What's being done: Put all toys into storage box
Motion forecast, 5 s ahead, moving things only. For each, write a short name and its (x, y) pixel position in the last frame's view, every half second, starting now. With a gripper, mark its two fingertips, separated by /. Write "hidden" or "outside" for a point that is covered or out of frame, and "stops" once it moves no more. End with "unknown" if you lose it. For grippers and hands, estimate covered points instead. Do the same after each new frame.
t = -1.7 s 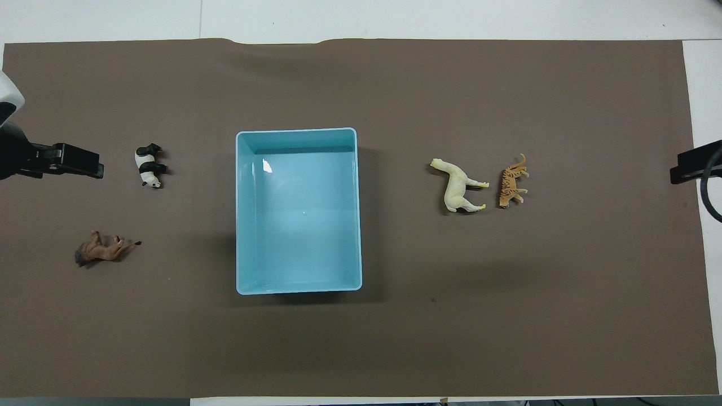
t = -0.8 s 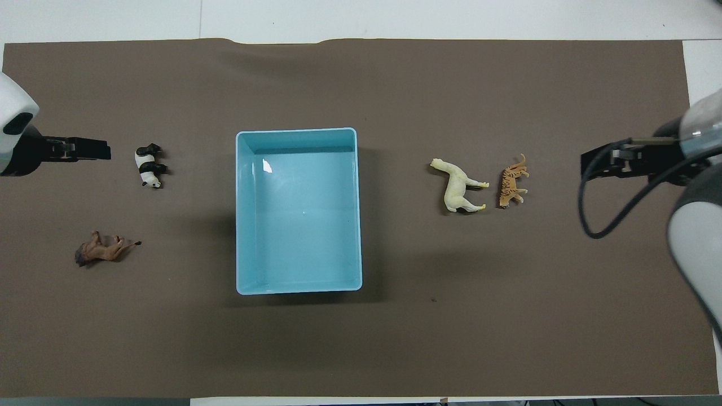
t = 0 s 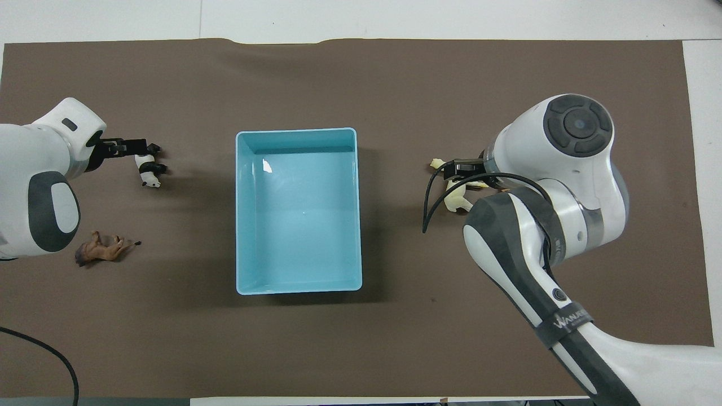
black and white panda toy: (150, 166) (149, 166) (149, 167) (147, 167) (141, 162) (142, 156) (164, 151) (227, 164) (279, 178) stops
cream llama toy: (458, 187) (458, 187) (459, 186) (442, 178) (397, 165) hidden hidden (309, 228) (310, 232) stops
robot's left gripper: (137, 144)/(95, 146) (158, 138)/(119, 142) (164, 148)/(126, 152) (156, 150)/(136, 152) (150, 143)/(130, 145) (151, 135)/(131, 139) (169, 130)/(149, 136) (241, 140)/(221, 151) (278, 164)/(241, 182) (198, 148)/(155, 164) (121, 192)/(79, 189)
robot's right gripper: (494, 182)/(452, 181) (483, 197)/(444, 195) (471, 197)/(445, 195) (464, 187)/(444, 185) (382, 187)/(358, 184) (320, 221)/(298, 218) (334, 223)/(295, 215) (432, 161)/(382, 147) (534, 149)/(489, 137) (531, 185)/(492, 176) (528, 185)/(489, 177)

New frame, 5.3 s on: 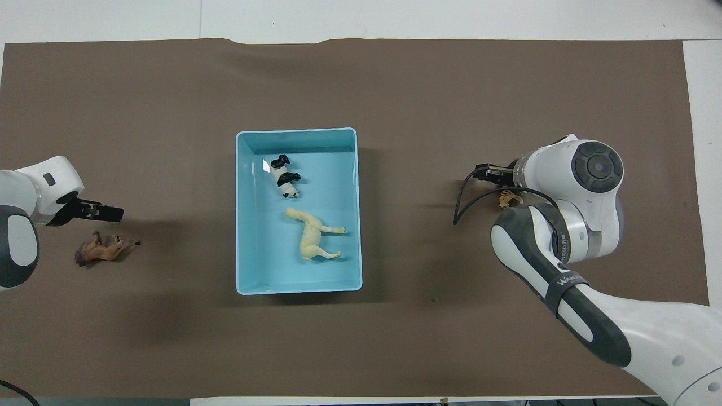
orange tiger toy: (513, 184) (512, 184) (508, 180) (509, 165) hidden hidden (315, 203) (316, 203) (319, 203) stops
brown lion toy: (103, 249) (103, 249) (103, 249) (99, 251) (91, 248) (83, 235) (113, 198) (207, 194) (287, 206) stops
robot's left gripper: (117, 212)/(75, 204) (97, 220)/(62, 214) (100, 227)/(72, 223) (96, 227)/(83, 226) (96, 230)/(92, 229) (89, 216)/(84, 215) (111, 168)/(106, 169) (225, 171)/(220, 173) (272, 178)/(257, 186) (213, 153)/(167, 173) (106, 171)/(47, 178)
robot's right gripper: (519, 183)/(482, 175) (512, 182)/(489, 176) (509, 177)/(496, 175) (471, 158)/(454, 156) (338, 190)/(322, 188) (318, 208)/(296, 204) (377, 174)/(332, 158) (544, 115)/(489, 109) (693, 129)/(632, 126) outside/(672, 161) outside/(676, 176)

